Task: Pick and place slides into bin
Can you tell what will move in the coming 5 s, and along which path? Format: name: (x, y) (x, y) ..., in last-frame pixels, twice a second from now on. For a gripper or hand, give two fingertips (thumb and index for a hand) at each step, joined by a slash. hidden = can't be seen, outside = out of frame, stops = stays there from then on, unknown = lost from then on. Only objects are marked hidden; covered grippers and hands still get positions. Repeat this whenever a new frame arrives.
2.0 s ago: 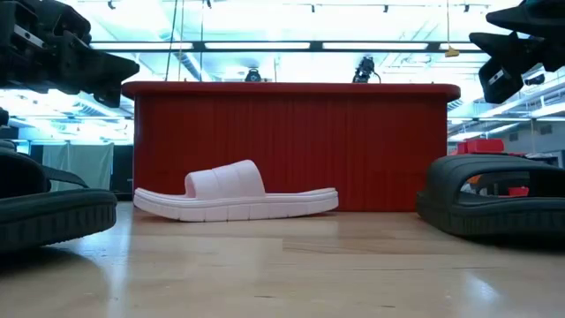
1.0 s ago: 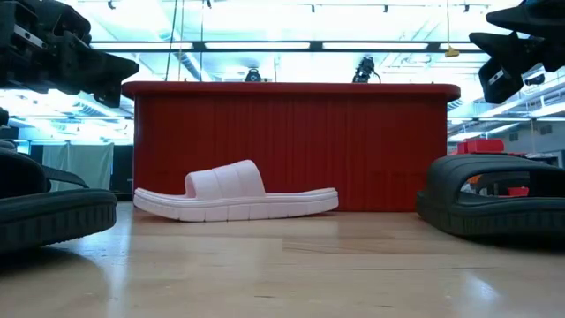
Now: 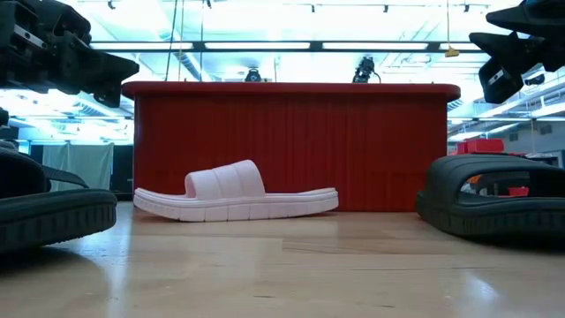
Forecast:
robot's left gripper: (135, 69)/(133, 68) (136, 64)/(134, 64) (136, 43)/(134, 42) outside outside outside outside outside outside outside outside
robot's right gripper: (488, 20)/(472, 38) (488, 15)/(472, 34) outside outside outside outside outside (540, 150)/(543, 153) (515, 158)/(512, 160) (510, 171)/(512, 169) (533, 190)/(535, 190)

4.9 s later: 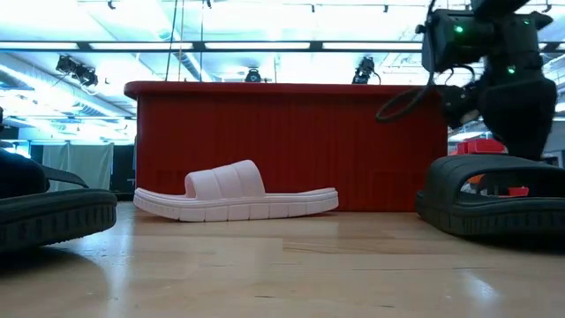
black flip-flop: (514, 193) (512, 181) (438, 118) (365, 54) hidden hidden hidden hidden hidden hidden hidden
human hand: outside outside outside outside outside outside (512, 11)/(527, 28) (527, 16)/(542, 33) outside outside outside
robot's left gripper: outside outside outside outside outside outside outside outside outside outside (84, 53)/(88, 40)
robot's right gripper: (524, 183)/(525, 184) (561, 191)/(561, 192) outside outside (306, 90)/(306, 90) (305, 131)/(305, 131) (310, 149)/(310, 149) (301, 146)/(309, 151) (304, 151)/(312, 157) (271, 54)/(275, 64) outside

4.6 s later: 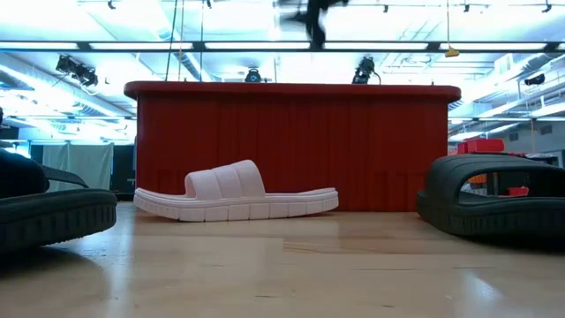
black flip-flop: (42, 193) (42, 193) (42, 193) (42, 193) (44, 193) (40, 154) hidden hidden hidden (276, 93) (292, 90)
black slide sandal: (40, 207) (40, 207) (40, 207) (40, 207) (40, 207) (35, 211) (31, 216) stops
robot's left gripper: outside (77, 74)/(85, 63) (36, 93)/(49, 82) (18, 144)/(35, 130) (40, 171)/(57, 155) (34, 167)/(34, 166) outside outside (280, 44)/(280, 44) (272, 116)/(272, 116) (270, 109)/(270, 109)
robot's right gripper: (272, 10)/(275, 23) outside outside outside outside outside outside outside outside outside outside

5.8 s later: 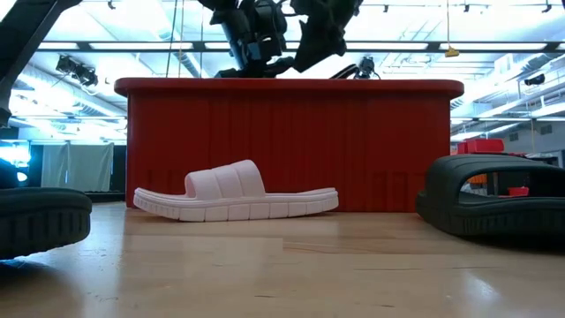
black flip-flop: (318, 87) (322, 89) (326, 91) (329, 93) (332, 95) hidden hidden hidden hidden hidden hidden
robot's left gripper: (269, 110)/(269, 110) (270, 110)/(270, 110) (269, 111)/(268, 111) (271, 109)/(271, 109) (278, 105)/(273, 109) (287, 91)/(279, 102) (283, 91)/(278, 101) (283, 91)/(279, 101) (283, 91)/(279, 100) (281, 67)/(282, 72) (257, 7)/outside
robot's right gripper: (296, 67)/(300, 71) (299, 86)/(302, 89) (296, 87)/(298, 90) (298, 89)/(298, 90) (305, 95)/(305, 95) (319, 104)/(319, 104) (310, 121)/(310, 121) (335, 160)/(335, 160) (327, 158)/(332, 161) (315, 76)/(320, 83) outside

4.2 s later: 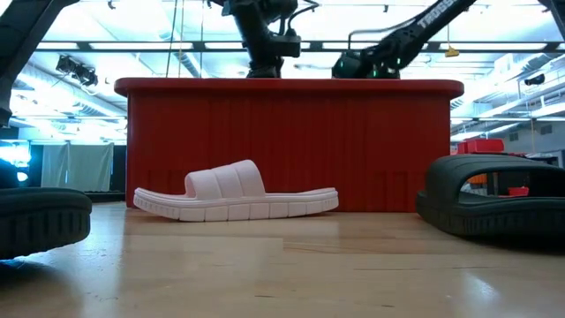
black slide sandal: (500, 198) (500, 198) (500, 198) (500, 198) (500, 198) (504, 198) (510, 198) (517, 193) hidden hidden (258, 95)
robot's left gripper: (281, 93)/(279, 101) (273, 36)/(277, 30) (230, 6)/outside outside outside outside outside outside outside outside outside
robot's right gripper: (320, 146)/(326, 150) (334, 23)/(337, 33) outside (530, 77)/(514, 95) (500, 128)/(479, 146) (505, 166)/(477, 185) (548, 147)/(523, 174) (513, 134)/(512, 135) outside outside (258, 65)/(258, 65)

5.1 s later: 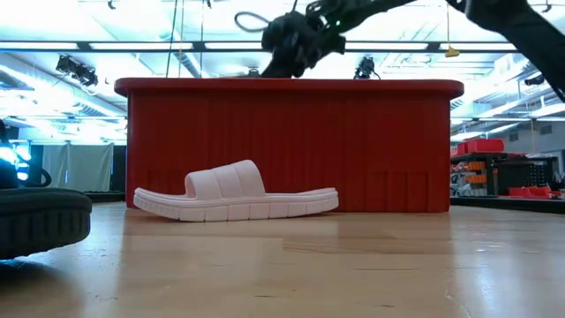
black slide sandal: (258, 95) hidden (292, 55) (286, 48) (297, 9) (288, 5) (288, 5) (276, 19) (269, 32) hidden hidden
robot's left gripper: outside outside outside outside outside (244, 12)/outside (262, 10)/(265, 7) (256, 17)/(260, 14) (245, 65)/(248, 63) (248, 128)/(252, 127) (245, 152)/(252, 151)
robot's right gripper: (258, 78)/(257, 79) (288, 107)/(288, 108) (302, 40)/(302, 41) (304, 50)/(303, 50) outside outside outside outside outside outside outside

